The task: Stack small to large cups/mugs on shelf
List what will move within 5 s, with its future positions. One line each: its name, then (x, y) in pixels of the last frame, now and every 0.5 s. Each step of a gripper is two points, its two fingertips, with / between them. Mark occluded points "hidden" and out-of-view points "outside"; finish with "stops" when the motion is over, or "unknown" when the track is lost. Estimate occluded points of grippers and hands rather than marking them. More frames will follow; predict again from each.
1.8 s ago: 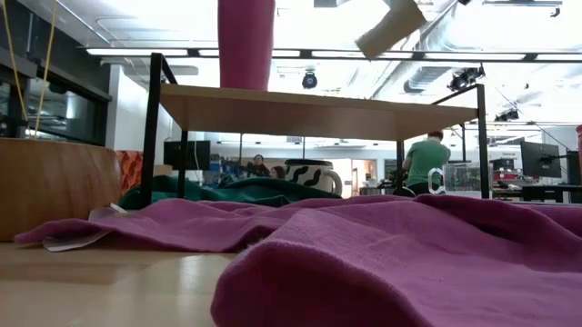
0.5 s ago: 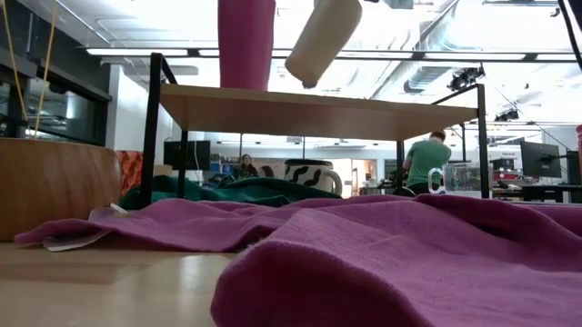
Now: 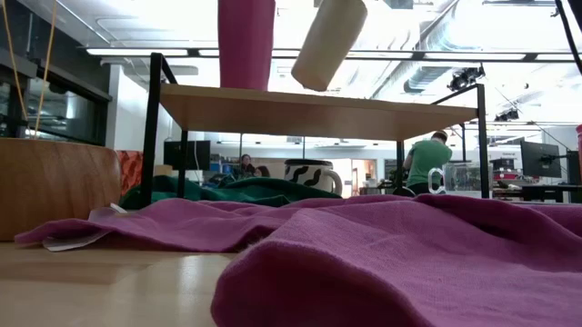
beige tumbler: (329, 43) (330, 48) (329, 50) (326, 55) (321, 55) (320, 55) (318, 55) stops
robot's right gripper: (340, 0)/(340, 0) (340, 10)/(340, 10) (339, 11)/(339, 11) (335, 17)/(335, 17) (332, 16)/(332, 16) (328, 12)/(329, 17) outside/(305, 3) outside outside outside (346, 28)/(346, 28)

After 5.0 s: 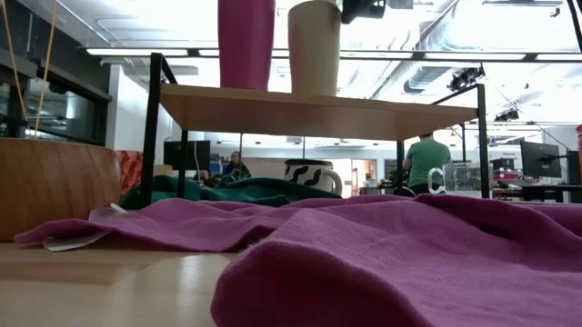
beige tumbler: (314, 54) (300, 57) (286, 61) (273, 64) (264, 65) (255, 65) (247, 65) (239, 65) (230, 64) (220, 63) (218, 63)
robot's right gripper: (346, 28)/(346, 28) (320, 40)/(320, 40) (305, 63)/(305, 63) (294, 60)/(294, 60) (300, 68)/(300, 68) (283, 59)/(283, 59) (276, 59)/(276, 59) (274, 67)/(274, 67) (265, 62)/(265, 62) (252, 52)/(252, 52) (266, 73)/(266, 73)

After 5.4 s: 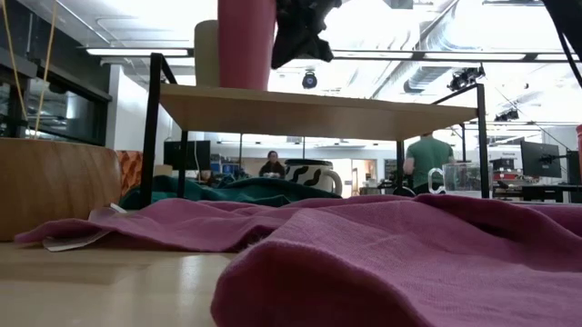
tall pink tumbler: (246, 40) (246, 40) (243, 40) (239, 40) (231, 39) (222, 39) (217, 38) (211, 38) stops
robot's right gripper: (274, 69)/(274, 69) (291, 47)/(291, 47) (288, 30)/(288, 30) (270, 14)/(270, 14) (270, 36)/(270, 36) (257, 28)/(257, 28) (255, 26)/(255, 26) (253, 24)/(253, 24) (270, 21)/(270, 21) outside outside

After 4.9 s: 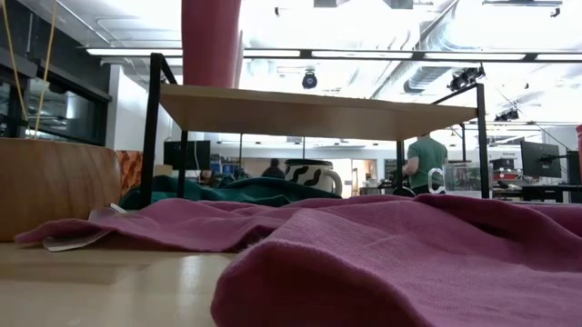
robot's left gripper: outside outside outside outside outside (183, 14)/(185, 11) (182, 33)/(184, 31) (171, 53)/(174, 51) (156, 72)/(159, 70) (138, 82)/(140, 81) (143, 96)/(146, 94)
robot's right gripper: outside outside outside outside (321, 23)/(325, 27) (313, 42)/(316, 46) (314, 43)/(318, 48) (315, 44)/(319, 48) (315, 42)/(318, 47) (313, 34)/(315, 40) (313, 21)/(314, 29)

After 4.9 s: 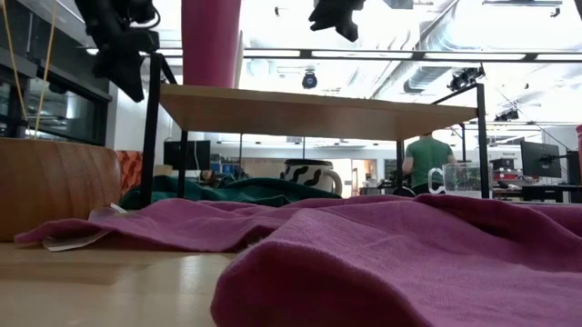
robot's left gripper: (142, 92)/(145, 90) (145, 103)/(149, 101) (133, 118)/(141, 117) (130, 132)/(137, 132) (131, 133)/(138, 133) (137, 133)/(145, 133) (149, 131)/(157, 130) (149, 131)/(157, 130) (151, 131)/(159, 130) (158, 130)/(166, 128) (179, 112)/(186, 111)
robot's right gripper: (311, 23)/(312, 30) (322, 2)/(322, 10) outside stops

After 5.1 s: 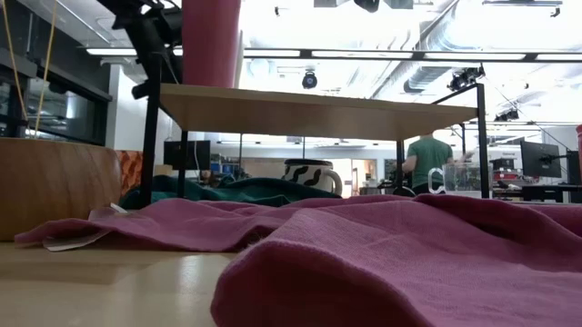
robot's left gripper: (182, 113)/(189, 111) (180, 111)/(185, 112) (167, 117)/(171, 117) (162, 124)/(166, 124) (159, 126)/(164, 125) (157, 129)/(163, 129) (158, 133)/(165, 133) (157, 132)/(161, 132) (154, 134)/(159, 134) stops

